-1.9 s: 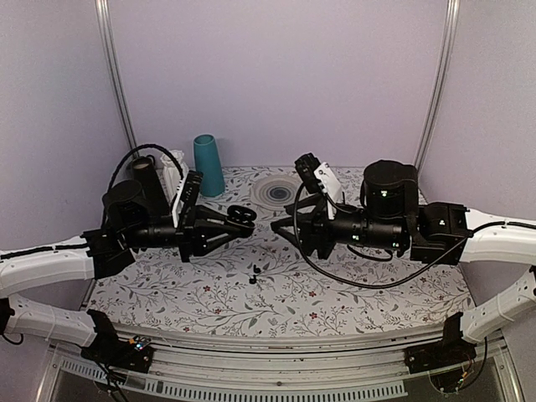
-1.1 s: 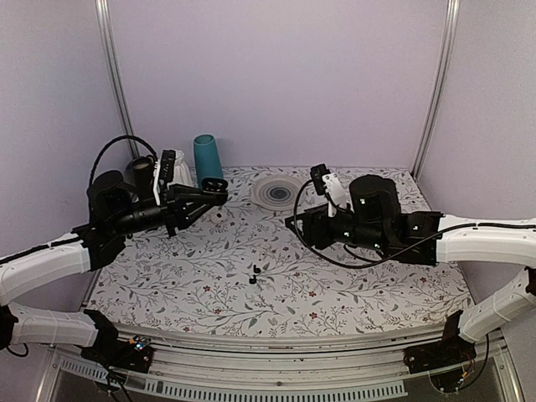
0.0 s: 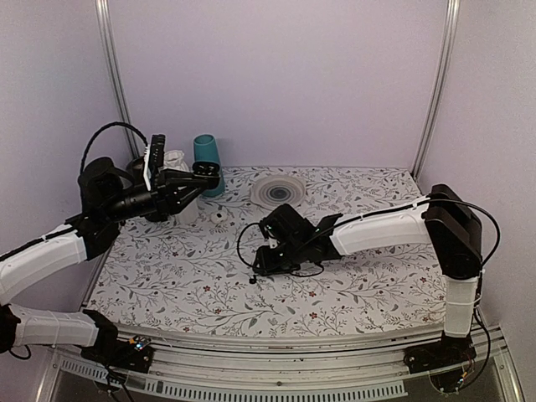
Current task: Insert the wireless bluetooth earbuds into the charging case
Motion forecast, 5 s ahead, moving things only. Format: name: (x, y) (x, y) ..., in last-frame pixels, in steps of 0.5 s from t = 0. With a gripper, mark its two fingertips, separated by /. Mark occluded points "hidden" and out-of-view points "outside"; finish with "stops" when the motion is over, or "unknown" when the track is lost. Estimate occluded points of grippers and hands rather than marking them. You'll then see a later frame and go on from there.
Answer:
black charging case: (206, 173) (207, 174) (206, 174) (205, 174) (205, 173) (206, 174) (206, 174) (217, 183) (222, 188) stops
black earbud: (253, 280) (253, 280) hidden hidden hidden hidden hidden hidden (292, 294) (292, 294) (285, 296)
robot's left gripper: (205, 179)/(206, 183) (205, 179)/(206, 184) (204, 179)/(205, 184) (204, 179)/(205, 184) (203, 179)/(205, 183) (203, 179)/(205, 183) (204, 180)/(206, 184) (215, 188)/(216, 193) (221, 195)/(222, 200) stops
robot's right gripper: (255, 267)/(266, 267) (250, 276)/(262, 274) (248, 280)/(260, 277) (247, 280)/(257, 277) (247, 282)/(256, 278) (252, 280)/(256, 278) (271, 289)/(275, 286) (290, 294)/(294, 292) (286, 291)/(295, 289) (295, 288)/(300, 287) (297, 291)/(299, 291)

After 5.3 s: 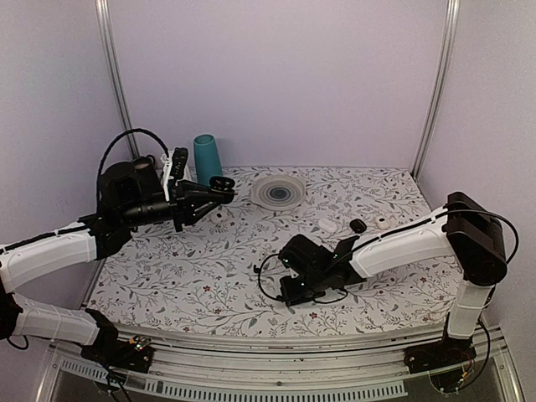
robot's right gripper: (285, 297)/(286, 296) (273, 288)/(280, 286) (271, 296)/(281, 289) (276, 297)/(283, 288) (270, 294)/(276, 287) (271, 297)/(276, 290) (273, 298)/(279, 292) stops

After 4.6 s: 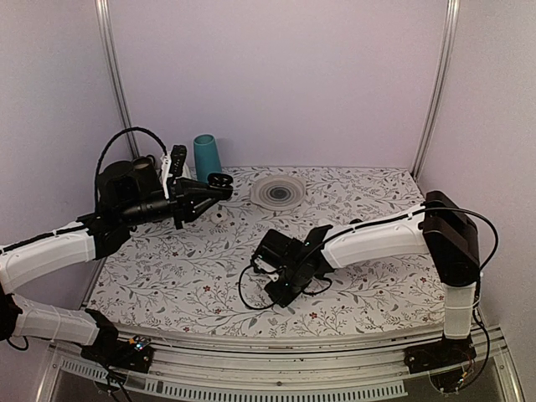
robot's right gripper: (274, 300)/(280, 295) (273, 299)/(278, 296) (272, 301)/(284, 297) (273, 305)/(284, 301) (275, 300)/(284, 293) (273, 301)/(279, 293) (275, 303)/(279, 294) (276, 304)/(280, 297) (275, 302)/(277, 298) (276, 297)/(278, 295) (279, 284)/(281, 282)

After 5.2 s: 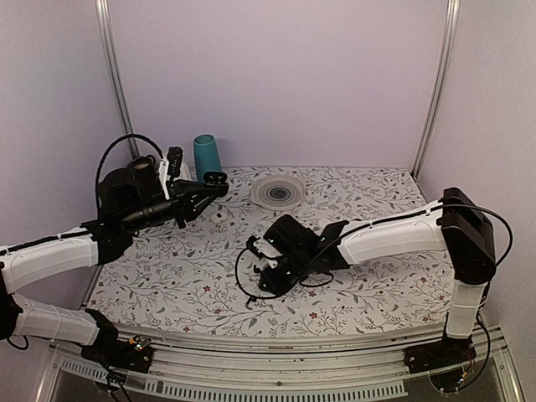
black charging case: (215, 183) (213, 183) (211, 183) (208, 184) stops
robot's left gripper: (215, 188)/(218, 192) (209, 185)/(212, 189) (209, 188)/(212, 191) (207, 187)/(210, 191) (203, 188)/(206, 192) stops
robot's right gripper: (261, 288)/(266, 284) (252, 292)/(259, 286) (257, 294)/(264, 292) (251, 292)/(261, 291) (245, 296)/(258, 293) (247, 299)/(258, 296) (248, 306)/(259, 301) (248, 304)/(258, 299) (248, 303)/(256, 298) (250, 302)/(254, 299) (259, 298)/(263, 295)

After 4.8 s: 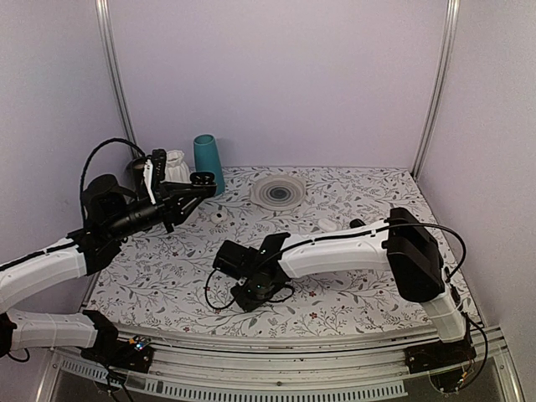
black charging case: (203, 183) (206, 186) (213, 188) (225, 193) (241, 195) (248, 194) (246, 190) stops
robot's left gripper: (202, 188)/(205, 192) (205, 190)/(209, 194) (212, 192)/(216, 195) (226, 199)/(229, 201) (241, 201)/(244, 205) (249, 197)/(251, 201) (249, 194)/(251, 199) stops
robot's right gripper: (251, 301)/(255, 299) (267, 290)/(271, 288) (261, 227)/(266, 226) (255, 192)/(260, 192) (245, 171)/(250, 171) (239, 177)/(243, 177) stops

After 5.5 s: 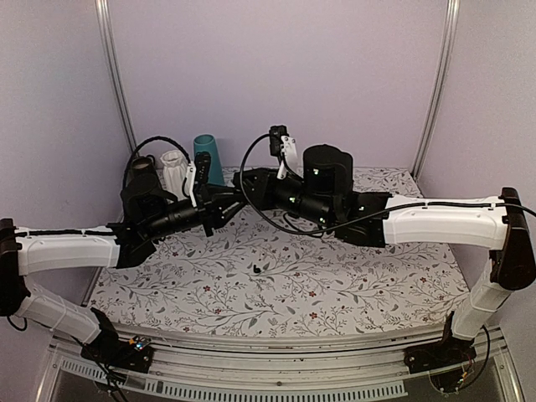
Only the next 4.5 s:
robot's right gripper: (235, 178)/(239, 178) (236, 178)/(240, 179) (236, 178)/(241, 178) (237, 177)/(242, 177) (237, 177)/(242, 177) (236, 178)/(245, 179) (232, 177)/(243, 177) (228, 176)/(242, 177) (230, 173)/(250, 174) (251, 176)/(271, 175)

